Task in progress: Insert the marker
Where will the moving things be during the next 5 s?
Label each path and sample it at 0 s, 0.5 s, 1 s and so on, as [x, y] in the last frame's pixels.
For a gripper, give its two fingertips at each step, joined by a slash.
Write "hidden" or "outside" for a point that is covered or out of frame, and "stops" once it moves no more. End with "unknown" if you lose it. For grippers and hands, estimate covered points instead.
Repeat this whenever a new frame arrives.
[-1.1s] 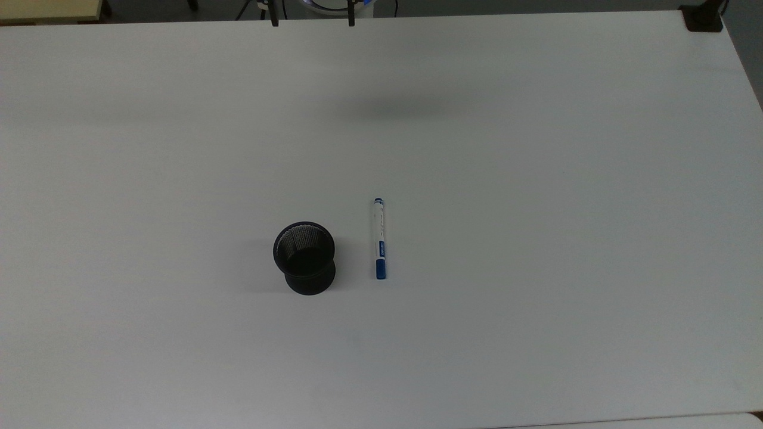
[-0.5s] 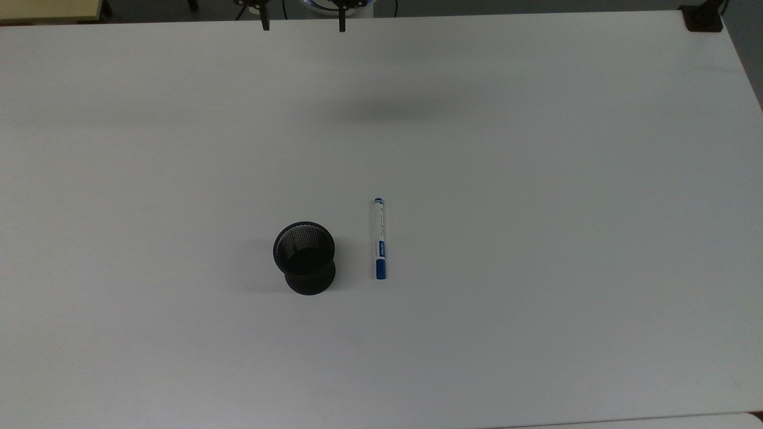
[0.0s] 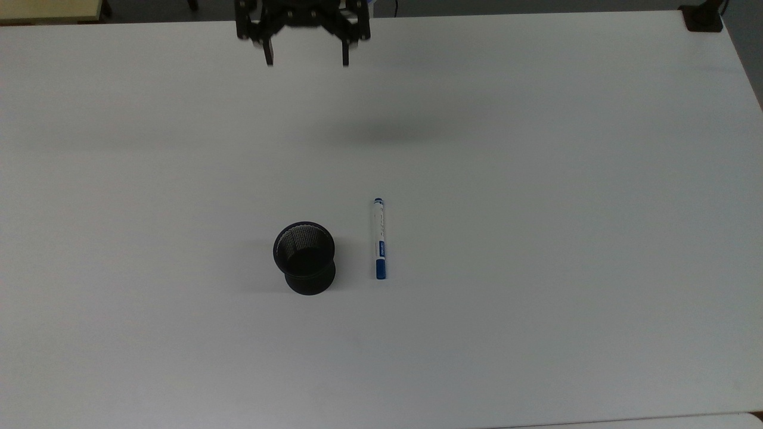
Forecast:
blue and white marker: [380, 238] [380, 238] [380, 238] [380, 238] [380, 238] [384, 238] [385, 237] [377, 234] [326, 236] [282, 246] [293, 260]
gripper: [274, 60]/[342, 61] [324, 165]/[386, 160] [350, 209]/[408, 207] [363, 235]/[412, 238] [373, 253]/[406, 255] [376, 260]/[401, 263] [385, 267]/[395, 269] [381, 264]/[392, 266] [314, 254]/[326, 257] [268, 270]/[280, 272] [286, 284]/[297, 286]

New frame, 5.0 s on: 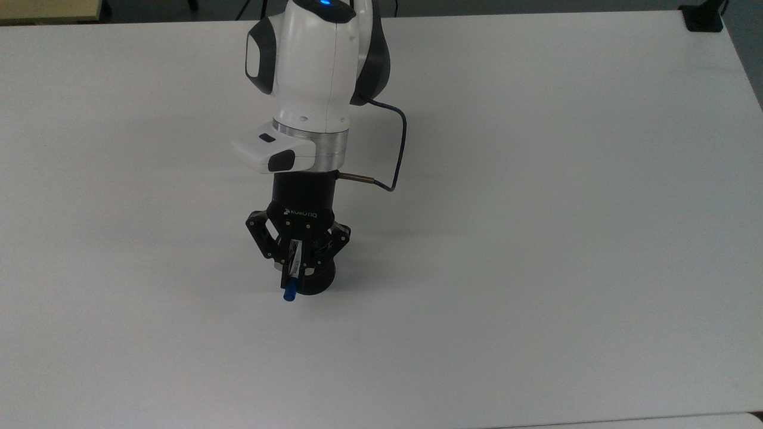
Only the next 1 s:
gripper: [286, 285]/[298, 287] [273, 281]/[314, 288] [287, 230]/[352, 244]

